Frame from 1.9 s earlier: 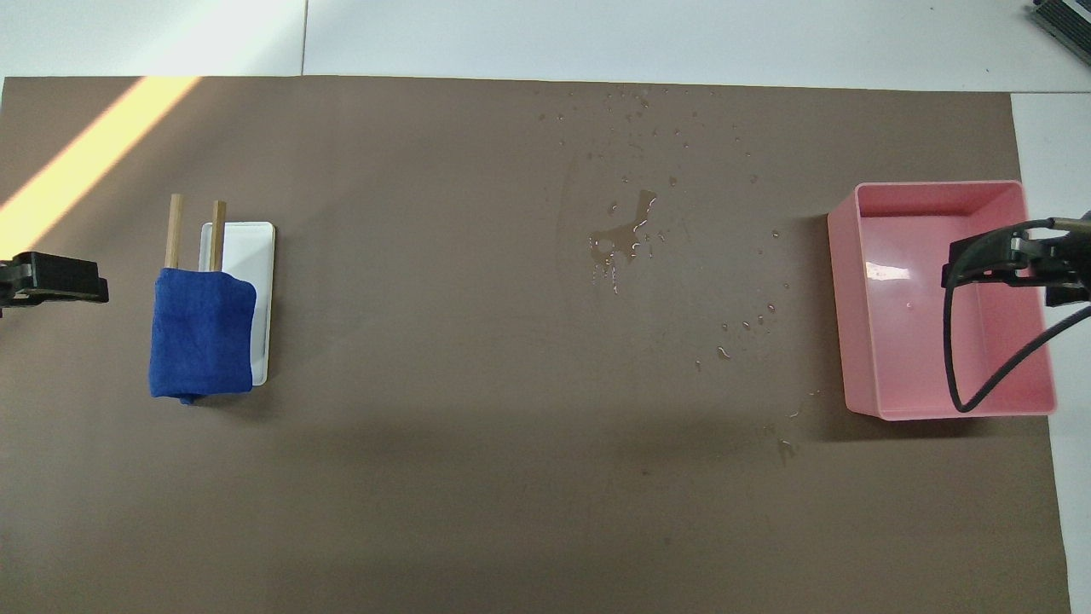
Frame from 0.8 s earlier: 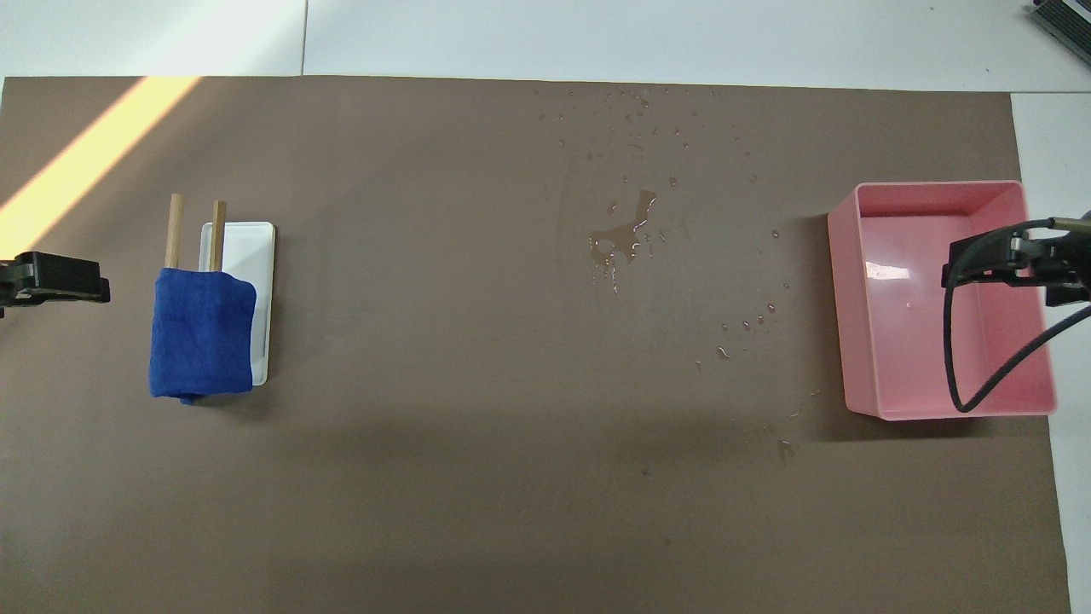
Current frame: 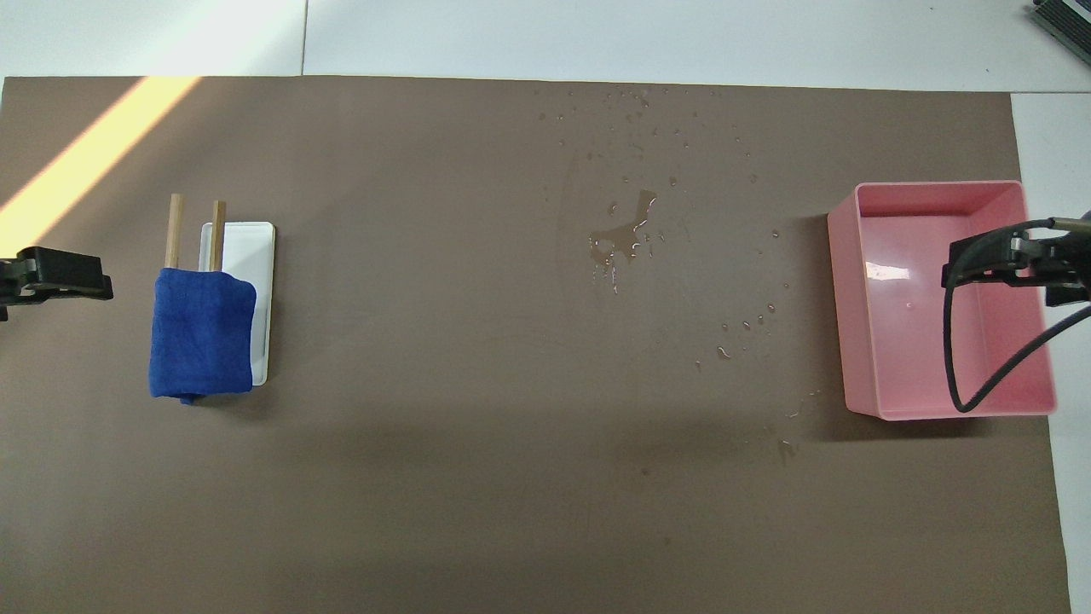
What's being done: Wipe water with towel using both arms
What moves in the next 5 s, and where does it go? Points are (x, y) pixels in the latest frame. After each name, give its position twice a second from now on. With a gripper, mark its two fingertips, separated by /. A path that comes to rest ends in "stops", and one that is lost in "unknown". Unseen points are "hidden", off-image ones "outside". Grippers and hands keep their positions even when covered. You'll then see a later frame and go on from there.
robot's left gripper: (95, 284)/outside (105, 268)/(17, 305) (127, 259)/(75, 328) (135, 283)/(113, 360) (150, 283)/(136, 355) (155, 283)/(117, 346) (152, 280)/(99, 332) (163, 296)/(95, 330) (179, 318)/(118, 341) (175, 323)/(137, 336) (180, 322)/(149, 332)

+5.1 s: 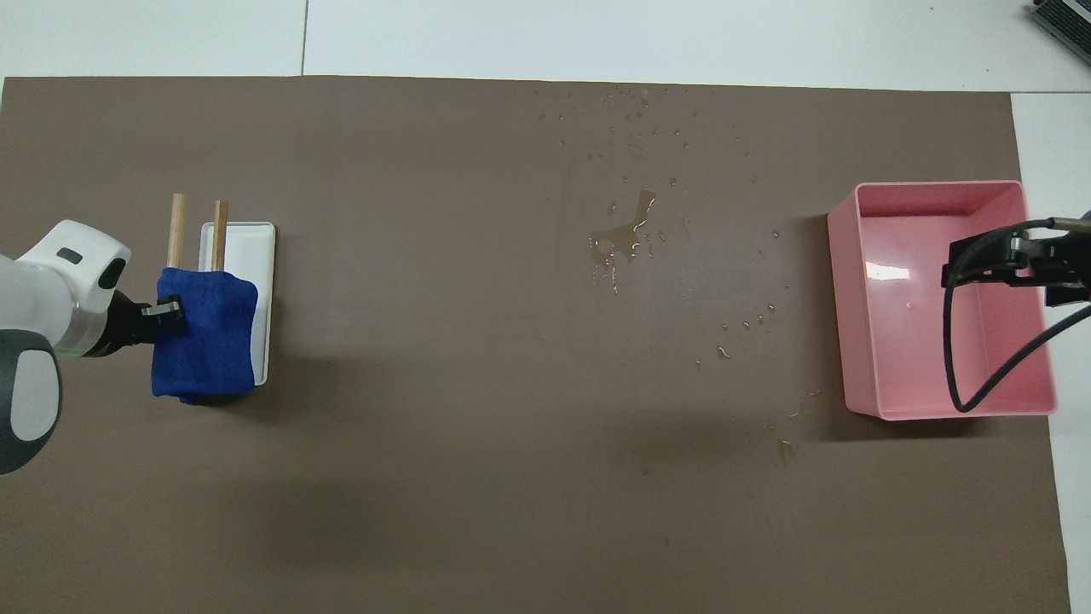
blue towel: (205, 333) (205, 333) (203, 333) (203, 331) (199, 328) (190, 311) (257, 287) (349, 284) (428, 304) (486, 290) (535, 260)
robot's left gripper: (177, 323)/(151, 332) (175, 324)/(153, 331) (176, 319)/(149, 328) (168, 318)/(150, 324) (160, 317)/(155, 319) (149, 290)/(144, 293) (195, 246)/(190, 250) (312, 254)/(310, 259) (381, 269)/(380, 276) (437, 262)/(439, 269) (482, 234)/(485, 241)
robot's right gripper: (1047, 294)/(949, 278) (1047, 294)/(949, 278) (1047, 294)/(949, 278) (1047, 294)/(949, 278) (1044, 299)/(946, 283) (1038, 299)/(940, 284) (1021, 297)/(925, 278) (918, 288)/(834, 252) (738, 289)/(685, 221) (634, 326)/(601, 240) (575, 348)/(555, 262)

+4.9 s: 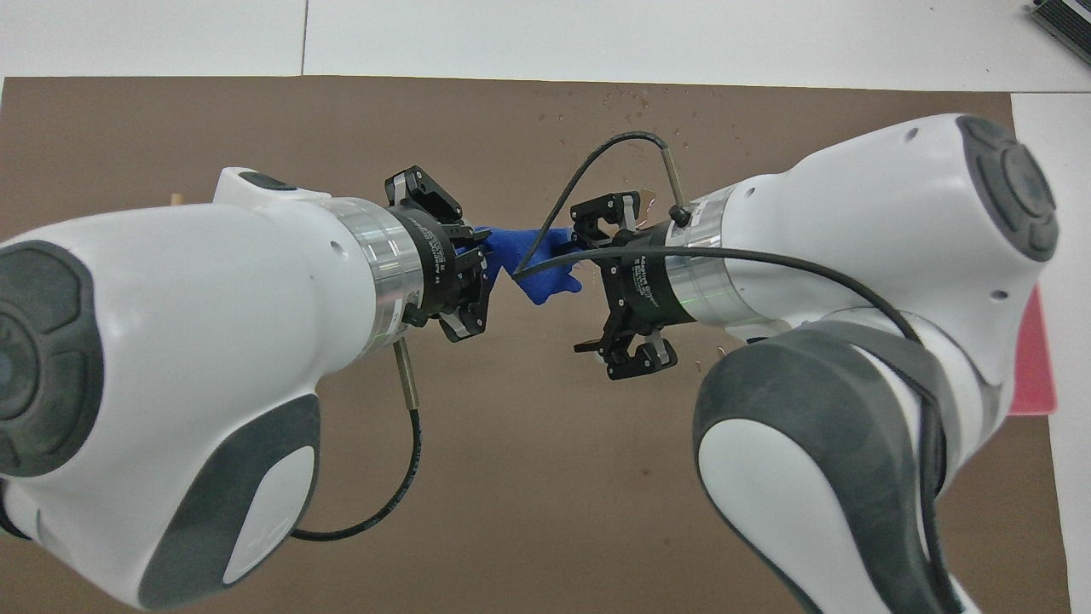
blue towel: (534, 261) (541, 254) (545, 262) (548, 271) (554, 266) (564, 253) (594, 207) (622, 160) (642, 132) (632, 147) (622, 178)
robot's left gripper: (480, 235)/(483, 241) (505, 234)/(508, 240) (508, 235)/(511, 241) (509, 236)/(512, 243) (522, 233)/(525, 240) (532, 228)/(536, 234) (535, 224)/(544, 242) (471, 218)/(493, 311) (389, 244)/(365, 335) (268, 259)/(202, 333) (172, 274)/(74, 314)
robot's right gripper: (582, 343)/(561, 256) (552, 332)/(544, 292) (602, 298)/(595, 204) (598, 293)/(600, 200) (559, 301)/(566, 223) (549, 259)/(551, 244) (589, 212)/(590, 200) (638, 153)/(638, 141) (654, 114)/(653, 104) (643, 132)/(641, 124) (629, 175)/(627, 167)

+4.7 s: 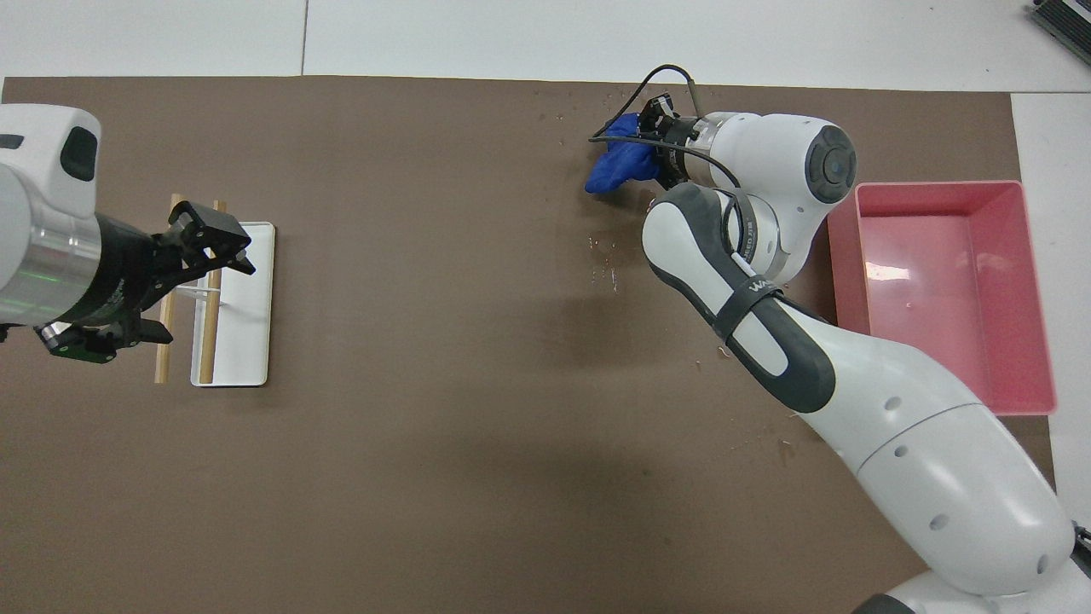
blue towel: (624, 157) (621, 188) (619, 219) (621, 260) (634, 288) (706, 291) (815, 286) (970, 300) (965, 322) (929, 333) (912, 338)
robot's left gripper: (237, 263)/(161, 327) (152, 290)/(45, 312) (149, 306)/(37, 316) (150, 315)/(40, 325) (110, 315)/outside (98, 302)/outside (66, 290)/outside (102, 288)/outside (109, 287)/(5, 277) (115, 284)/(10, 273) (116, 281)/(11, 270)
robot's right gripper: (633, 145)/(631, 137) (629, 186)/(627, 179) (631, 223)/(629, 215) (631, 264)/(629, 257) (645, 301)/(642, 293) (680, 261)/(677, 253) (816, 267)/(810, 260) (980, 291)/(972, 287) (963, 312)/(955, 309) (946, 323)/(922, 313) (978, 316)/(909, 299)

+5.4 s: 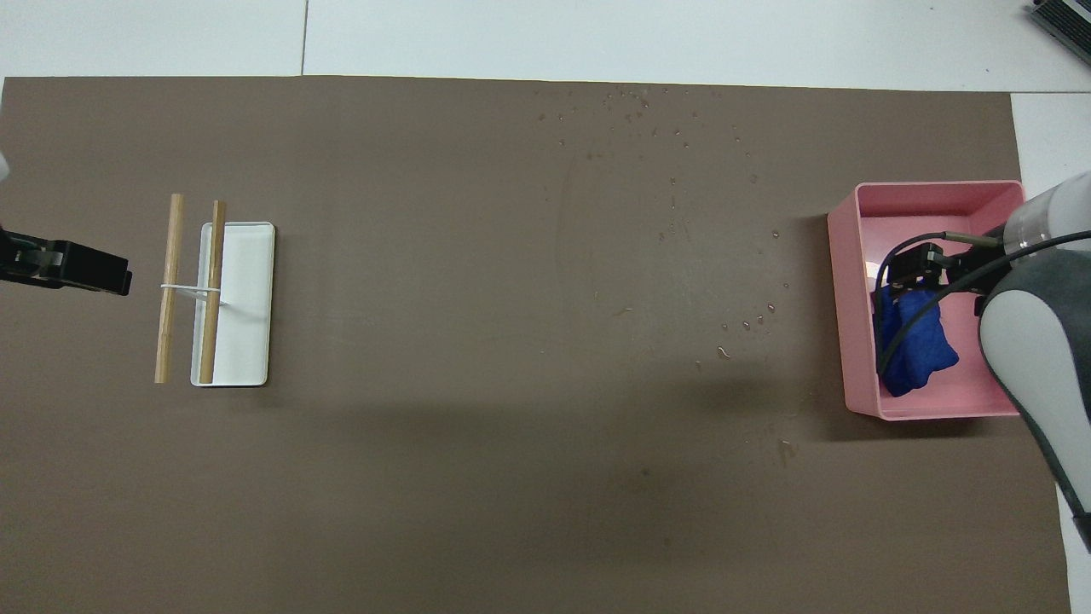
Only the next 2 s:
robot's right gripper: (975, 306)/(894, 289) (1005, 290)/(912, 269) (1019, 291)/(923, 268) (1024, 312)/(927, 289) (1003, 313)/(909, 292)

